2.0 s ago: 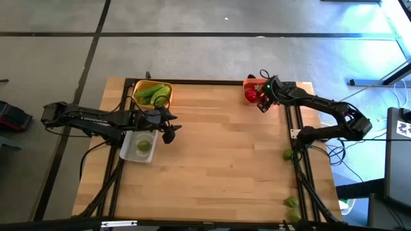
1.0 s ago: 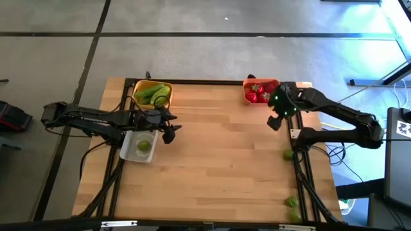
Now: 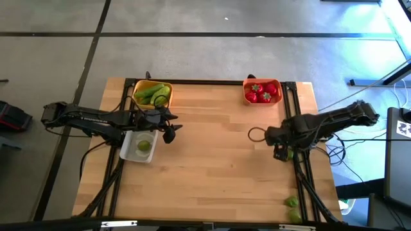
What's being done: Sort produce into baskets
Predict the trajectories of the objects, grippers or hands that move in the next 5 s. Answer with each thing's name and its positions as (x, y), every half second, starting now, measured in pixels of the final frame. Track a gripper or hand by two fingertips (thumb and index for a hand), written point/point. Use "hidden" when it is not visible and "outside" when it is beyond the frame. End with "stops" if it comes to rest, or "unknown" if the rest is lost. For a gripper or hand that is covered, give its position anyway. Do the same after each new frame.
round green lime: (288, 155) (288, 155) hidden hidden hidden (286, 153) (266, 148) (241, 141) (219, 136) (211, 136) (206, 136)
robot's left gripper: (178, 118)/(182, 126) (178, 118)/(182, 126) (178, 118)/(182, 126) (179, 118)/(183, 126) (179, 118)/(183, 126) (179, 118)/(183, 126) (181, 119)/(185, 127) (186, 121)/(188, 131) (195, 127)/(196, 137) (202, 129)/(202, 137) (206, 134)/(206, 142)
robot's right gripper: (277, 151)/(281, 139) (280, 155)/(282, 142) (285, 155)/(287, 143) (288, 159)/(289, 148) (288, 160)/(288, 149) (288, 157)/(287, 151) (261, 145)/(260, 139) (236, 135)/(237, 129) (219, 138)/(220, 132) (210, 141)/(211, 134) (206, 141)/(206, 134)

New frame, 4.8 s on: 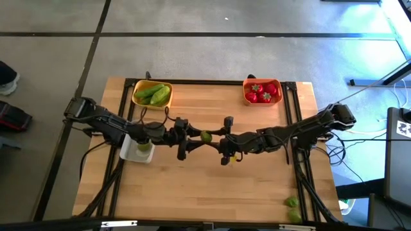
round green lime: (206, 137) (205, 136) (205, 136) (192, 139) (162, 138) hidden hidden hidden hidden hidden hidden
robot's left gripper: (206, 134)/(206, 142) (206, 134)/(206, 141) (205, 135)/(205, 141) (193, 137)/(193, 143) (164, 137)/(167, 143) (143, 133)/(148, 137) (145, 133)/(153, 139) (148, 132)/(156, 140) stops
robot's right gripper: (206, 140)/(207, 134) (205, 141)/(206, 134) (208, 145)/(209, 133) (230, 155)/(230, 142) (242, 156)/(243, 144) (242, 156)/(243, 144) (242, 156)/(243, 144) (249, 166)/(249, 154) (273, 190)/(272, 177) (291, 203)/(289, 190) (294, 205)/(292, 192)

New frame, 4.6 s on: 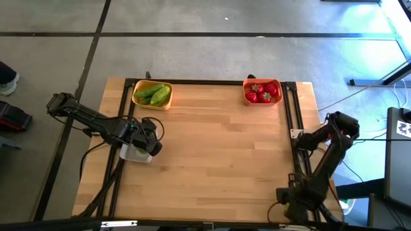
small green lime: hidden hidden hidden hidden hidden (247, 145) (235, 139) (221, 135) (211, 138) (207, 139) (204, 139)
robot's left gripper: (151, 134)/(159, 142) (151, 134)/(159, 142) (151, 134)/(159, 142) (152, 134)/(159, 142) (155, 134)/(162, 143) (173, 137)/(177, 148) (185, 134)/(188, 146) (200, 133)/(203, 143) (207, 135)/(208, 144) stops
robot's right gripper: (294, 206)/(293, 193) (293, 205)/(292, 192) (292, 202)/(291, 191) (294, 203)/(293, 196) (282, 186)/(281, 182) (257, 155)/(257, 151) (236, 139)/(236, 136) (222, 137)/(223, 133) (213, 141)/(213, 137) (209, 143)/(209, 140) (206, 145)/(206, 140)

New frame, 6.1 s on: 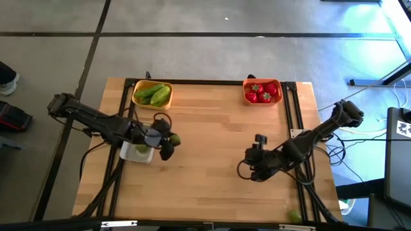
large green lime: (294, 216) (294, 216) (294, 216) (294, 216) (294, 216) (294, 216) (294, 216) hidden hidden hidden (229, 139)
robot's left gripper: (178, 136)/(182, 143) (148, 133)/(154, 138) (140, 130)/(148, 136) (141, 130)/(150, 137) (143, 130)/(152, 137) (144, 129)/(152, 136) (144, 128)/(152, 135) (144, 128)/(152, 135) (150, 129)/(157, 137) (168, 130)/(173, 140) (189, 132)/(192, 143)
robot's right gripper: (244, 161)/(245, 153) (246, 164)/(247, 156) (246, 164)/(247, 156) (244, 167)/(245, 159) (266, 196)/(269, 184) (285, 213)/(291, 202) (288, 220)/(294, 208) (292, 220)/(298, 209) (283, 208)/(285, 203) (254, 160)/(256, 154) (228, 139)/(229, 133)

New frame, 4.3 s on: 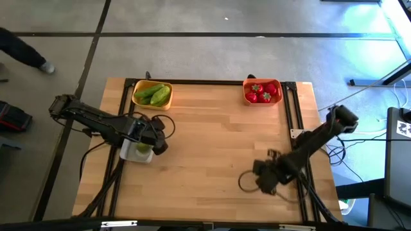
large green lime: hidden (234, 139) (216, 140) (208, 146) (206, 147) (200, 147) hidden hidden hidden hidden (144, 141)
human hand: outside (10, 33)/(18, 37) (17, 47)/(31, 52) (9, 109)/(19, 113) outside outside outside outside outside outside outside
robot's left gripper: (157, 129)/(163, 138) (182, 132)/(186, 142) (197, 134)/(198, 145) (206, 140)/(204, 152) (208, 143)/(206, 153) (205, 144)/(204, 152) (175, 144)/(177, 150) (141, 135)/(146, 140) (139, 137)/(144, 142) (139, 138)/(145, 145) (148, 133)/(153, 143)
robot's right gripper: (265, 179)/(266, 174) (241, 143)/(242, 137) (215, 141)/(215, 135) (208, 149)/(207, 142) (206, 152)/(206, 144) (214, 155)/(213, 140) (229, 160)/(229, 147) stops

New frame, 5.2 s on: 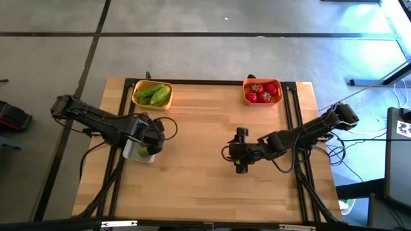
robot's left gripper: (155, 129)/(158, 138) (169, 128)/(171, 135) (181, 134)/(181, 134) (184, 132)/(184, 132) (172, 127)/(172, 127) (164, 127)/(164, 127) stops
robot's right gripper: (227, 156)/(228, 144) (230, 154)/(230, 141) (229, 148)/(229, 141) (231, 145)/(231, 141) (237, 134)/(237, 130) (241, 131)/(241, 128) (247, 131)/(247, 128) (255, 129)/(255, 126) stops

